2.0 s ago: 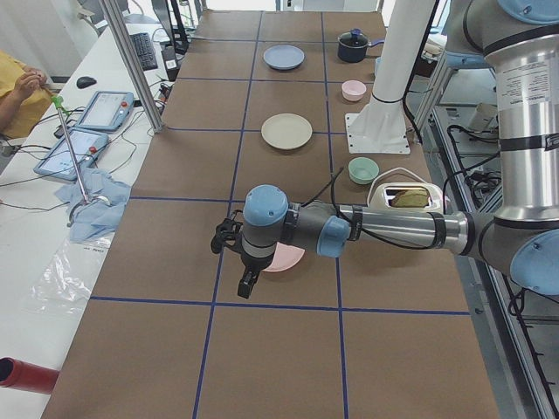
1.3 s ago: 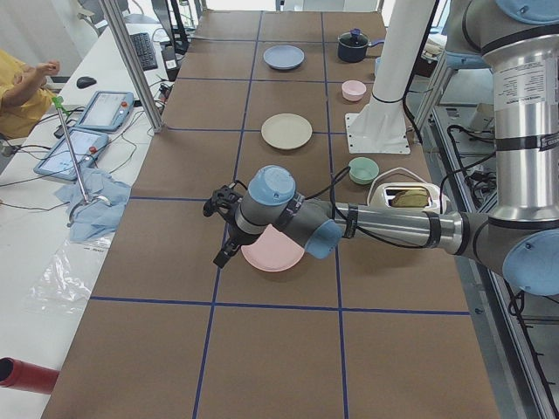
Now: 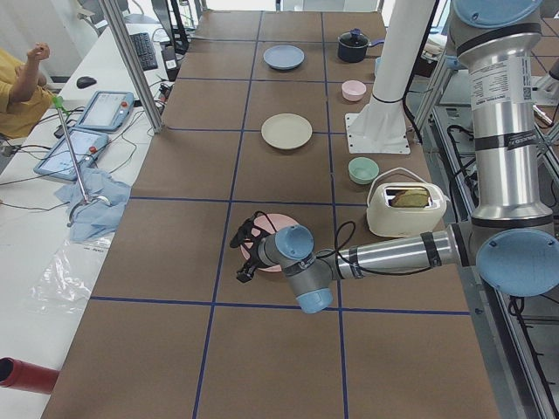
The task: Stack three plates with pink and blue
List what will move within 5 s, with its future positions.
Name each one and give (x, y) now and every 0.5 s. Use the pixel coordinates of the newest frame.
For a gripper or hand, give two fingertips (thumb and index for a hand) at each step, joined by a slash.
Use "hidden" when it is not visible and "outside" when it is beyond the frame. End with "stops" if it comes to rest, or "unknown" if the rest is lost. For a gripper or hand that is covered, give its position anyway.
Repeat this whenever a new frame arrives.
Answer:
pink plate: (273, 241) (273, 241) (273, 241) (278, 226) (280, 195) (275, 149) (281, 136) (287, 124) (287, 126) stops
hand on the left: (38, 44)/(44, 46) (33, 41)/(38, 42) (27, 38)/(33, 39) (24, 37)/(30, 38) (21, 36)/(27, 37) (19, 36)/(25, 36) (11, 38)/(17, 39) (3, 39)/(9, 41) (7, 33)/(14, 29) (11, 27)/(19, 19) (14, 28)/(19, 18)
hand on the right: (38, 76)/(40, 84) (37, 75)/(39, 83) (37, 74)/(39, 83) (37, 74)/(38, 83) (37, 74)/(38, 83) (36, 74)/(36, 83) (31, 73)/(29, 80) (26, 72)/(22, 78) (22, 47)/(20, 43) (19, 25)/(19, 14) (19, 25)/(20, 13)
robot's left gripper: (239, 271)/(254, 249) (252, 272)/(261, 251) (259, 272)/(264, 261) (264, 256)/(265, 255) (263, 215)/(263, 213) (263, 163)/(264, 162) (276, 142)/(276, 141) (278, 139)/(278, 138) (275, 142)/(275, 141) (274, 146)/(276, 142) (266, 154)/(275, 138)

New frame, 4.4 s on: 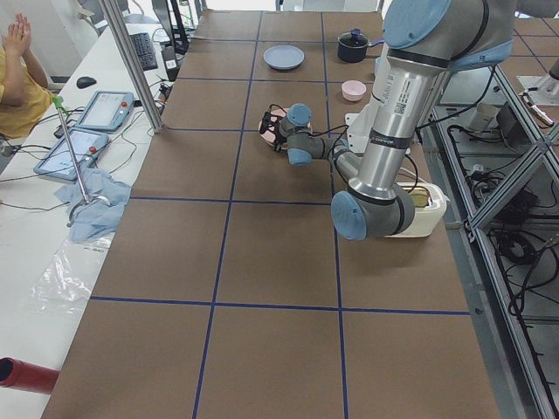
blue plate: (284, 57) (284, 57) (284, 57) (284, 57) (284, 57) (284, 57) (287, 57) (287, 57) (278, 58) (269, 58) (274, 83)
hand on the left: (10, 27)/(19, 19) (14, 28)/(19, 18) (14, 29)/(20, 20) (14, 29)/(19, 22) (9, 28)/(15, 21) (5, 26)/(11, 21) (3, 28)/(8, 21) (2, 29)/(7, 22) (6, 28)/(13, 23) (9, 26)/(18, 24) (8, 28)/(17, 27)
hand on the right: (19, 25)/(19, 14) (19, 25)/(20, 13) (20, 26)/(20, 15) (20, 28)/(18, 18) (17, 28)/(13, 18) (14, 28)/(8, 18) (13, 33)/(7, 25) (12, 38)/(7, 30) (15, 33)/(10, 25) stops
robot's left gripper: (275, 144)/(275, 143) (270, 150)/(275, 137) (249, 176)/(265, 160) (240, 195)/(260, 181) (239, 197)/(259, 183) (239, 197)/(259, 183) (239, 197)/(259, 183) (241, 200)/(262, 186) (229, 208)/(250, 190) (218, 241)/(237, 218) (221, 276)/(237, 250)
robot's right gripper: (279, 6)/(276, 0) (279, 6)/(276, 0) (284, 14)/(282, 9) (285, 28)/(284, 22) (287, 41)/(286, 35) (288, 47)/(286, 41) (287, 50)/(286, 46) (284, 49)/(284, 49) (277, 47)/(277, 47) (267, 50)/(267, 50) (273, 70)/(273, 70)

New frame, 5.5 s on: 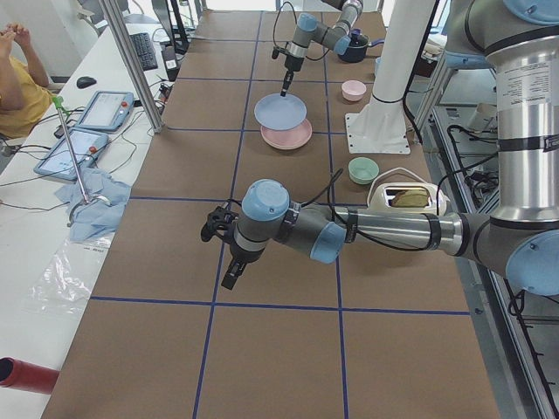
blue plate: (280, 112) (283, 119) (284, 123) (285, 126) stops
robot's left gripper: (229, 283)/(244, 256) (230, 284)/(245, 256) (230, 283)/(245, 256) (240, 293)/(254, 265) (254, 309)/(266, 280) (257, 305)/(272, 277) (256, 300)/(270, 271) stops
robot's right gripper: (282, 95)/(282, 95) (285, 103)/(285, 103) (284, 108)/(284, 104) (268, 94)/(271, 85) (251, 56)/(251, 47) (249, 22)/(246, 14) (271, 8)/(268, 0) (283, 10)/(282, 2) stops

